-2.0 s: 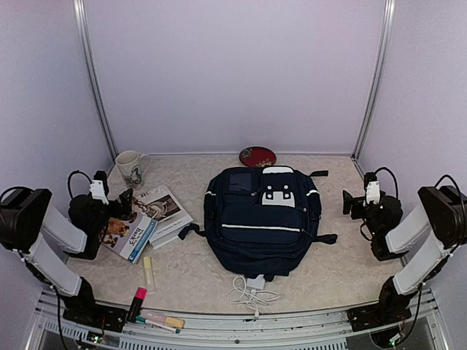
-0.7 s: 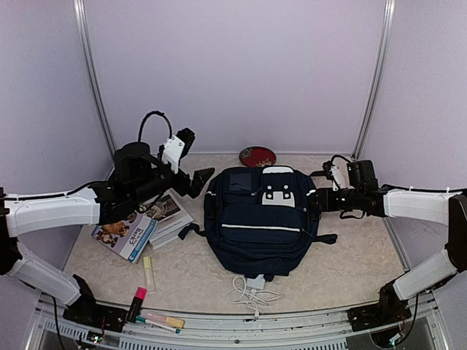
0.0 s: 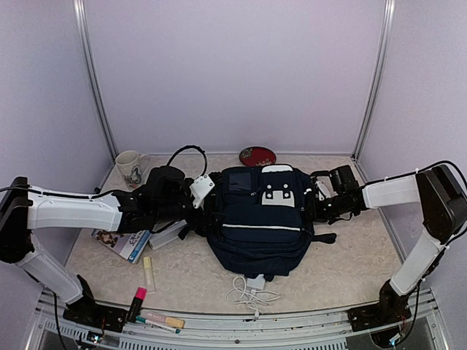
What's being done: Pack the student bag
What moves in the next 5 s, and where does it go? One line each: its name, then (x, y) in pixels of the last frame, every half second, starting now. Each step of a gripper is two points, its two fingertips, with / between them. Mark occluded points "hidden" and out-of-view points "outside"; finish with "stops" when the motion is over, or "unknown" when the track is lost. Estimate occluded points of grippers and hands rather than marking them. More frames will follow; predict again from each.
navy blue backpack: (260, 219) (266, 195) (271, 171) (263, 182) (253, 200) (253, 199) (253, 197) (252, 194) (252, 194) (252, 191) (250, 190)
robot's left gripper: (207, 192)/(226, 217) (239, 187)/(252, 220) (227, 153)/(245, 191) (218, 130)/(236, 170) (230, 146)/(236, 172) (230, 169)/(231, 169) (224, 166)/(224, 166) (221, 163)/(222, 163) (226, 167)/(226, 167) (230, 169)/(231, 169) (231, 169)/(231, 169)
robot's right gripper: (301, 216)/(302, 216) (293, 178)/(294, 178) (287, 143)/(288, 143) (269, 168)/(269, 167) (264, 179)/(263, 178) (278, 178)/(280, 165) (304, 125)/(308, 123) (265, 187)/(267, 183) (260, 181)/(267, 178) (259, 180)/(266, 178) (269, 176)/(269, 176)

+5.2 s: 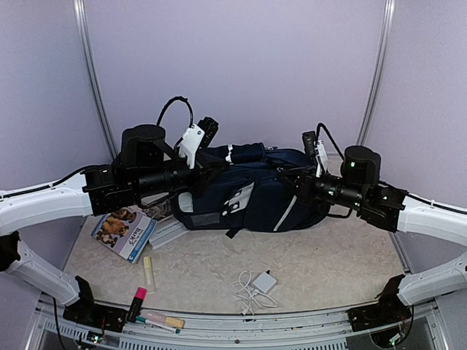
navy blue backpack: (250, 189) (237, 185) (234, 186) (234, 186) (236, 186) (243, 184) (263, 187) (266, 186) (258, 184) (251, 183) (249, 183)
book with dogs on cover: (125, 230) (115, 228) stops
white book with coffee photo: (159, 216) (150, 217) stops
robot's left gripper: (226, 164)/(226, 164) (208, 156)/(208, 156) (206, 154)/(206, 154) (206, 155)/(206, 155) (208, 156)/(208, 156) (210, 154)/(210, 154) (219, 147)/(237, 180) (258, 140)/(278, 170) (266, 156)/(267, 158) (243, 158)/(244, 159) (247, 162)/(248, 163)
robot's right gripper: (280, 174)/(280, 174) (322, 185)/(322, 185) (320, 197)/(321, 197) (313, 196)/(322, 189) (305, 203)/(312, 198) (314, 180)/(314, 180) (318, 125)/(318, 125) (294, 120)/(294, 120) (280, 116)/(280, 116) (288, 130)/(298, 118) (284, 146)/(285, 141)

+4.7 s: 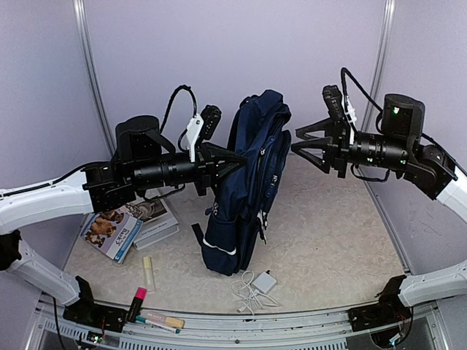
navy blue backpack: (248, 182) (250, 184) (251, 185) (253, 186) (255, 187) (254, 188) (254, 188) (255, 190) (258, 191) stops
robot's left gripper: (244, 158)/(244, 159) (249, 164)/(249, 165) (250, 164)/(251, 165) (254, 166)/(255, 167) (256, 169)/(257, 170) (256, 170)/(257, 171) (257, 171)/(258, 172) (258, 174)/(259, 175) (258, 174)/(258, 175) (257, 170)/(258, 171) (256, 168)/(257, 169)
robot's right gripper: (292, 146)/(296, 133) (279, 145)/(281, 139) (275, 170)/(275, 163) (295, 155)/(297, 144) (283, 154)/(287, 141) (279, 159)/(283, 144) (281, 154)/(284, 141) (273, 170)/(273, 157) (280, 169)/(282, 160) (300, 199)/(299, 192) (288, 204)/(288, 197)

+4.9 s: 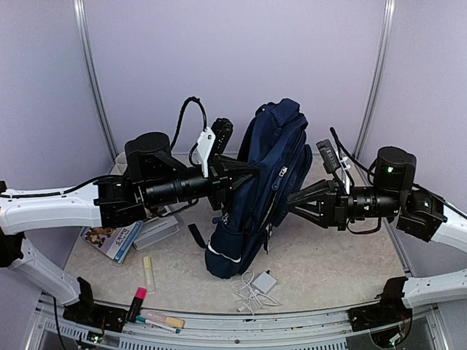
navy blue backpack: (258, 187) (257, 187) (256, 186) (258, 185) (258, 185) (259, 187) (260, 188) (259, 188) (252, 189) (242, 191) (242, 187)
robot's left gripper: (256, 168)/(257, 169) (254, 165)/(255, 166) (254, 165)/(255, 166) (255, 166)/(256, 166) (257, 167)/(258, 168) (258, 170)/(259, 171) (257, 172)/(258, 173) (250, 172)/(250, 173) (223, 136)/(243, 157) (241, 113)/(258, 125) (245, 120)/(246, 121)
robot's right gripper: (288, 206)/(288, 200) (273, 195)/(279, 168) (267, 201)/(271, 179) (275, 181)/(280, 160) (281, 164)/(284, 153) (288, 150)/(289, 150) (297, 146)/(298, 146) (311, 124)/(311, 124) (288, 116)/(288, 116) (258, 113)/(258, 113) (261, 111)/(261, 110)

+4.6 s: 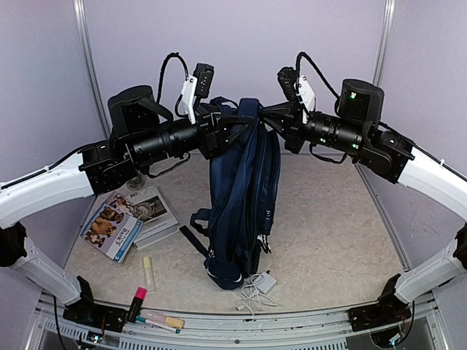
navy blue backpack: (241, 191) (242, 187) (244, 182) (241, 179) (256, 182) (265, 188) (266, 190) (265, 190) (265, 190) stops
robot's left gripper: (242, 115)/(254, 122) (247, 122)/(249, 123) (244, 126)/(246, 129) (209, 133)/(211, 135) (245, 116)/(246, 118) (263, 118)/(264, 121) (260, 123)/(261, 125) (258, 120)/(260, 123) (258, 114)/(260, 116) stops
robot's right gripper: (258, 113)/(259, 113) (263, 109)/(264, 109) (300, 100)/(300, 100) (305, 114)/(305, 114) (303, 140)/(303, 140) (306, 166)/(306, 166) (304, 171)/(305, 170) (327, 123)/(343, 119) (338, 152)/(351, 155) (331, 163)/(338, 169) (317, 169)/(317, 170)

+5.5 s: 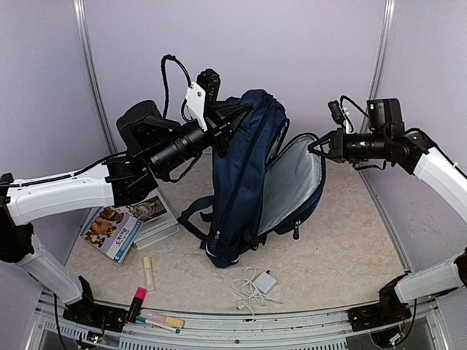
navy blue backpack: (260, 177) (261, 159) (257, 154) (235, 210) (241, 226) (246, 230) (239, 205) (241, 182) (249, 208) (250, 220) (247, 222)
white charger with cable: (256, 289) (256, 289) (256, 289) (258, 289) (283, 295) (296, 297) stops
robot's left gripper: (247, 104)/(249, 105) (229, 91)/(231, 92) (199, 159)/(223, 164) (137, 137)/(157, 137) (215, 159)/(235, 188) (248, 175)/(249, 179) (212, 146)/(213, 148) (222, 130)/(224, 131) (239, 164)/(240, 166) (231, 173)/(233, 175) (202, 169)/(228, 178)
robot's right gripper: (311, 146)/(311, 147) (313, 69)/(314, 69) (291, 104)/(291, 103) (258, 140)/(259, 139) (263, 172)/(263, 171) (264, 178)/(264, 176) (286, 158)/(309, 132) (311, 169)/(336, 153) (295, 184)/(309, 154) (274, 180)/(286, 159) (277, 172)/(277, 171)

